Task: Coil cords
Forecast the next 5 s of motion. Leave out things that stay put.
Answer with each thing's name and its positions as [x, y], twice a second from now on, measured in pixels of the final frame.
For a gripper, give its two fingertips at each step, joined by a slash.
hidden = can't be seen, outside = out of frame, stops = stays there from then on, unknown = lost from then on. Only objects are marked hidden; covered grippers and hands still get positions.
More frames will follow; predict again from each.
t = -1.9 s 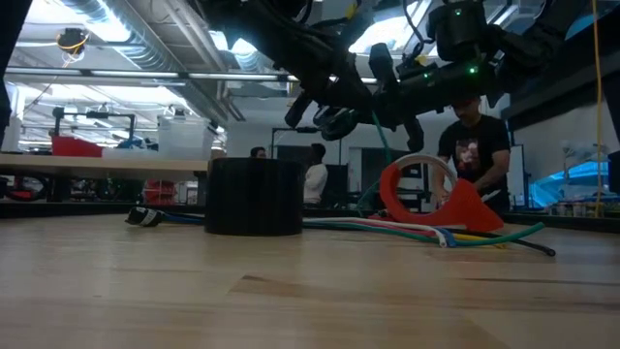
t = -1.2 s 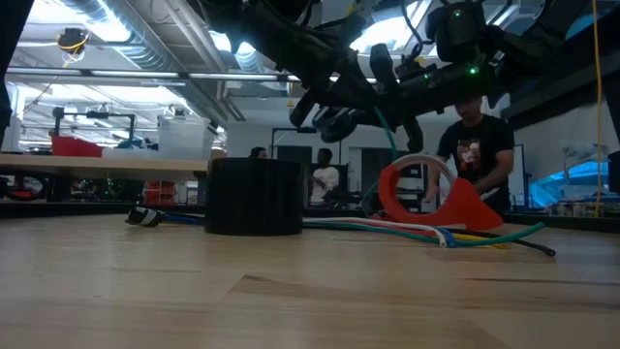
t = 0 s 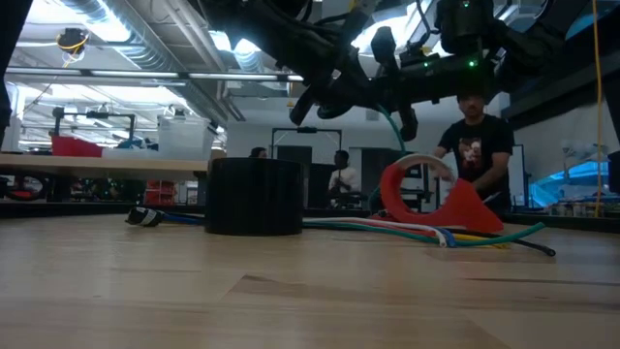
green cord: [386, 134] [377, 129] [369, 123] [366, 121] [368, 124] [372, 134] [368, 135] [364, 135] [363, 137] [359, 140] [353, 143]
robot's left gripper: [379, 105]/[381, 102] [378, 91]/[378, 91] [360, 70]/[360, 70] [359, 72]/[359, 72] [360, 81]/[362, 78] [363, 113]/[368, 108] [359, 107]/[364, 103] [357, 106]/[362, 103] [362, 124]/[368, 120] [354, 128]/[360, 125] [352, 126]/[353, 126]
robot's right gripper: [347, 100]/[347, 101] [348, 110]/[348, 111] [346, 111]/[346, 111] [345, 107]/[346, 107] [346, 100]/[346, 101] [346, 95]/[346, 96] [347, 85]/[348, 86] [349, 75]/[349, 76] [351, 71]/[352, 71] stops

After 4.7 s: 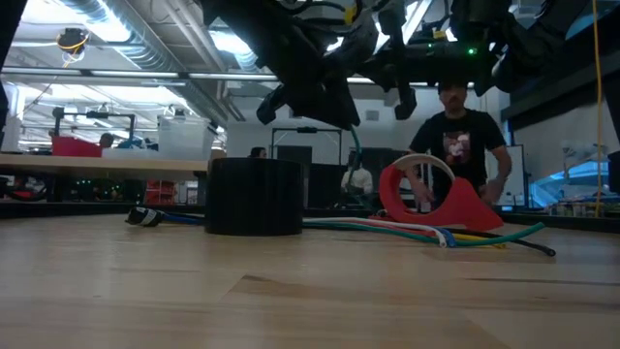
green cord: [356, 142] [351, 144] [373, 139] [366, 130] [362, 129] [332, 120] [302, 110] [303, 109] [296, 113] [288, 116] [282, 118]
robot's left gripper: [350, 126]/[356, 123] [353, 132]/[354, 132] [380, 124]/[380, 123] [384, 92]/[384, 92] [378, 91]/[378, 91] [310, 122]/[311, 122] [270, 109]/[270, 109] [294, 100]/[294, 100] [274, 116]/[274, 116] [295, 106]/[295, 106] [247, 129]/[247, 129]
robot's right gripper: [352, 68]/[352, 69] [354, 66]/[354, 67] [351, 79]/[352, 80] [346, 111]/[346, 112] [344, 114]/[345, 114] [343, 113]/[343, 114] [345, 81]/[346, 82] [343, 77]/[344, 78] [343, 73]/[343, 74] stops

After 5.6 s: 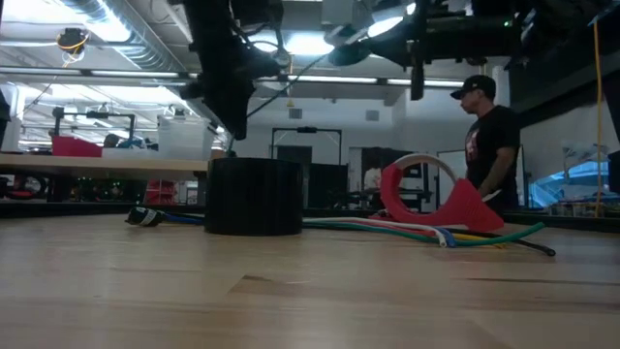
green cord: [274, 121] [276, 125] [279, 130] [281, 134] [283, 137] [300, 135] [319, 132] [337, 131] [337, 131] [327, 124] [300, 111]
robot's left gripper: [239, 139]/[239, 139] [232, 141]/[232, 141] [242, 143]/[242, 143] [265, 142]/[265, 142] [276, 130]/[276, 129] [280, 122]/[280, 122] [315, 135]/[315, 135] [339, 91]/[339, 91] [340, 80]/[340, 79] [330, 79]/[330, 79] [323, 76]/[323, 76]
robot's right gripper: [361, 46]/[361, 47] [383, 59]/[383, 59] [374, 51]/[374, 52] [354, 64]/[354, 65] [330, 64]/[330, 65] [311, 70]/[311, 71] [308, 66]/[309, 66] [307, 71]/[308, 72] [304, 81]/[304, 82] [301, 83]/[301, 84] [301, 90]/[301, 90]

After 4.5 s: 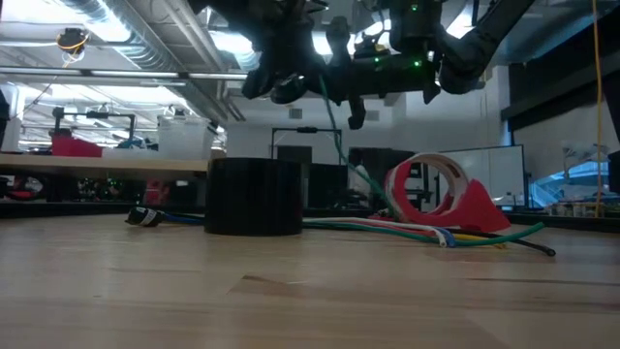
green cord: [327, 124] [300, 111] [271, 105] [246, 96] [246, 89] [262, 97] [272, 103] [274, 104] stops
robot's left gripper: [330, 79]/[330, 79] [323, 76]/[323, 76] [261, 86]/[261, 85] [236, 88]/[236, 88] [200, 87]/[200, 87] [248, 105]/[248, 105] [261, 99]/[261, 99] [265, 90]/[265, 90] stops
robot's right gripper: [301, 83]/[301, 84] [301, 90]/[301, 90] [299, 82]/[299, 83] [295, 77]/[296, 78] [295, 71]/[295, 72] [296, 73]/[296, 73] [295, 78]/[295, 79] [294, 85]/[295, 86] [295, 91]/[295, 92] [294, 92]/[294, 93] [295, 99]/[295, 100]

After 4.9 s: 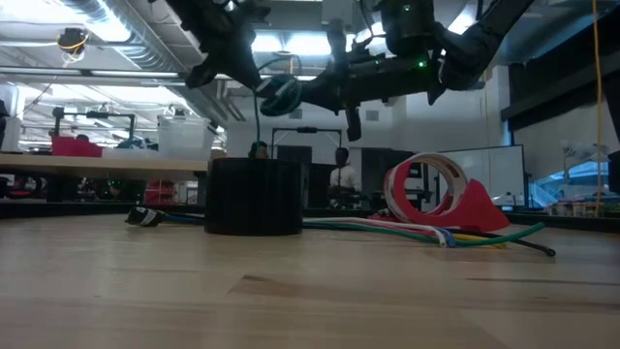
green cord: [273, 107] [274, 111] [272, 112] [273, 112] [270, 112] [256, 113] [237, 114] [232, 110] [241, 114] [260, 126] [270, 127]
robot's left gripper: [260, 91]/[260, 91] [258, 92]/[258, 92] [258, 95]/[258, 95] [259, 90]/[259, 90] [260, 87]/[260, 87] [247, 97]/[248, 97] [207, 103]/[207, 103] [196, 117]/[196, 116] [228, 134]/[228, 134] [268, 140]/[268, 140] [271, 139]/[274, 137]
robot's right gripper: [293, 95]/[293, 96] [295, 102]/[295, 103] [293, 99]/[293, 100] [295, 106]/[296, 107] [289, 98]/[290, 99] [286, 100]/[286, 101] [286, 100]/[287, 101] [291, 74]/[291, 75] [307, 62]/[307, 63] [318, 79]/[318, 80] [318, 79]/[318, 80]

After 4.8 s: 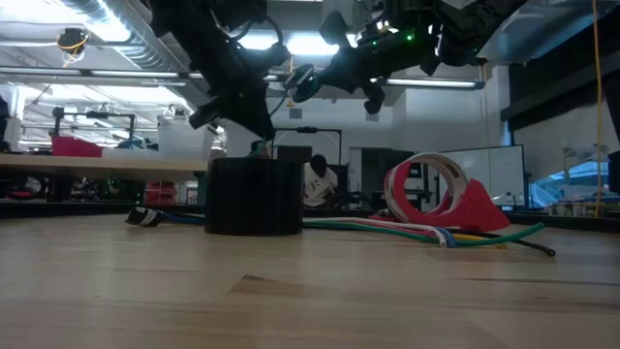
green cord: [269, 126] [271, 129] [272, 132] [273, 136] [283, 136] [299, 132] [319, 123] [329, 103] [334, 94] [340, 86] [335, 78]
robot's left gripper: [271, 139]/[271, 139] [273, 138]/[278, 134] [273, 136]/[276, 133] [273, 161]/[277, 159] [288, 152]/[289, 152] [320, 103]/[320, 103] [332, 74]/[332, 74] [346, 43]/[346, 43] [349, 34]/[349, 34] [360, 13]/[360, 13] [353, 3]/[353, 3]
robot's right gripper: [318, 79]/[318, 80] [316, 78]/[317, 79] [316, 78]/[317, 78] [316, 76]/[317, 77] [317, 76]/[317, 77] [317, 86]/[317, 87] [314, 87]/[314, 88] [313, 87]/[314, 87] [313, 88]/[314, 88] [313, 90]/[314, 90] [314, 95]/[315, 96]

